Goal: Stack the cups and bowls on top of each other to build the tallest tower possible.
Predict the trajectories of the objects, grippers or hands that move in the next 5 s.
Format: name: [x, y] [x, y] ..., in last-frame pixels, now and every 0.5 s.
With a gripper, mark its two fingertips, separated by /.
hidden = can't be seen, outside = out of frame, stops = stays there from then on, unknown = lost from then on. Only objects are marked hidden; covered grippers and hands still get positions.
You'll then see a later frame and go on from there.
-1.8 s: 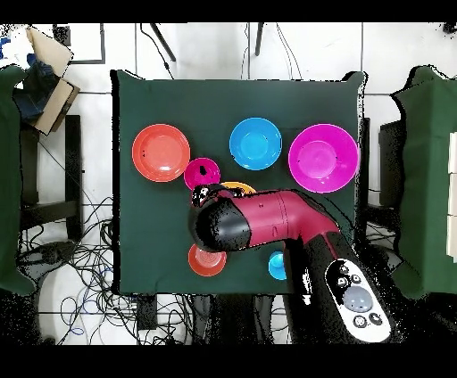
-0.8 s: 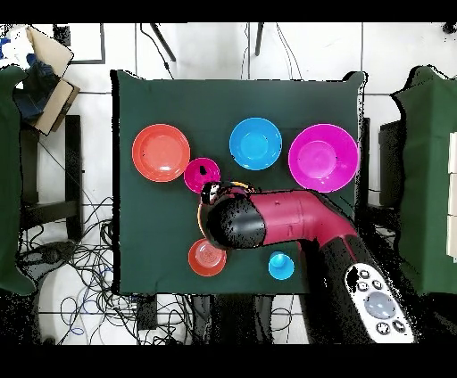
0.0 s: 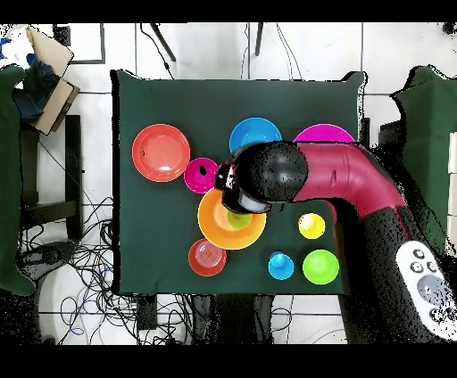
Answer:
gripper: [234, 179]/[251, 184] [234, 155]/[251, 160] [214, 138]/[231, 141] [199, 114]/[215, 118] [204, 84]/[219, 89] [213, 79]/[227, 84] [227, 66]/[242, 73] [254, 66]/[269, 73] [270, 77]/[284, 84] [263, 92]/[277, 98] [259, 96]/[274, 101]

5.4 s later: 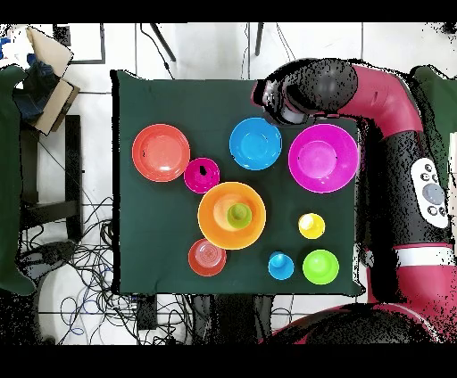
gripper: [261, 96]/[276, 102] [262, 94]/[276, 99] [265, 98]/[280, 101] [278, 100]/[293, 102] [294, 93]/[310, 94] [290, 94]/[306, 95] [285, 97]/[300, 98] [282, 96]/[298, 96] [277, 95]/[291, 95] [270, 97]/[284, 97] [264, 103]/[278, 103]

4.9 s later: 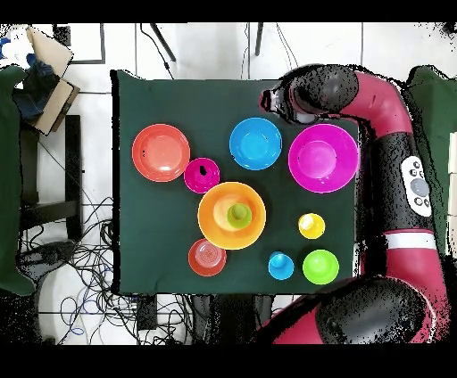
gripper: [265, 102]/[279, 102] [268, 112]/[283, 111] [289, 124]/[304, 124] [297, 127]/[311, 127] [284, 129]/[298, 128] [278, 131]/[291, 130] [267, 136]/[280, 134] [260, 141]/[272, 140] [274, 146]/[287, 145] [292, 152]/[305, 151] [295, 159]/[307, 159]

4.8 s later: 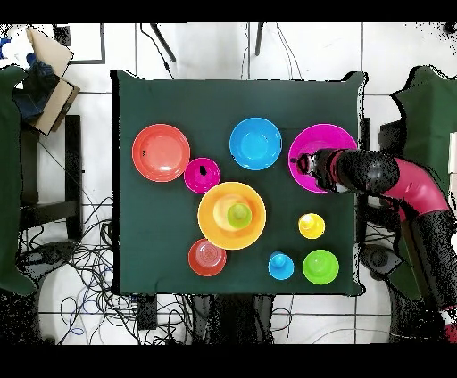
large magenta bowl: [323, 158] [323, 158] [322, 160] [313, 164] [310, 166] [313, 168] [315, 172] stops
gripper: [296, 157]/[308, 157] [288, 164]/[300, 163] [279, 169]/[291, 167] [271, 168]/[282, 166] [273, 168]/[278, 167] [276, 165]/[280, 164] [272, 162]/[284, 160] [278, 157]/[281, 156] [280, 154]/[280, 154] [271, 154]/[271, 154] [261, 157]/[273, 153]

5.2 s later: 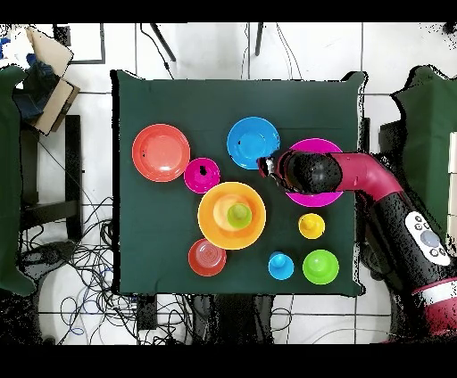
large magenta bowl: [313, 173] [313, 173] [313, 173] [313, 173] [313, 173] [313, 173] [313, 173] [313, 173] [309, 170] [306, 165] [304, 165]
blue bowl: [253, 143] [253, 143] [253, 143] [253, 143] [253, 143] [253, 143] [253, 143] [253, 143] [253, 143] [241, 149] [236, 141]
gripper: [261, 157]/[273, 153] [265, 155]/[278, 152] [273, 157]/[287, 154] [264, 153]/[277, 150] [255, 160]/[268, 156] [268, 163]/[281, 160] [276, 160]/[289, 157] [270, 161]/[282, 158] [263, 161]/[275, 158] [269, 159]/[269, 159] [267, 159]/[267, 159]

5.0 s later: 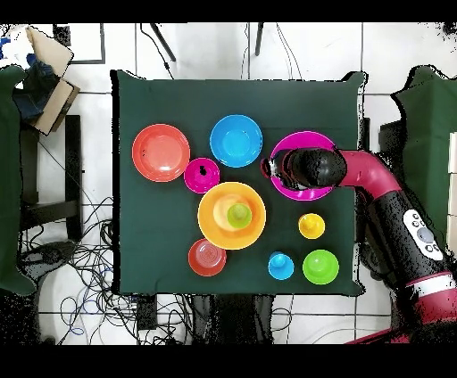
large magenta bowl: [304, 165] [311, 171] [309, 175] stops
gripper: [267, 159]/[267, 159] [270, 157]/[274, 155] [278, 151]/[291, 148] [280, 145]/[295, 142] [253, 145]/[267, 140] [240, 160]/[254, 155] [245, 169]/[258, 165] [251, 176]/[264, 172] [275, 181]/[290, 177] [258, 174]/[273, 169] [247, 173]/[260, 167]

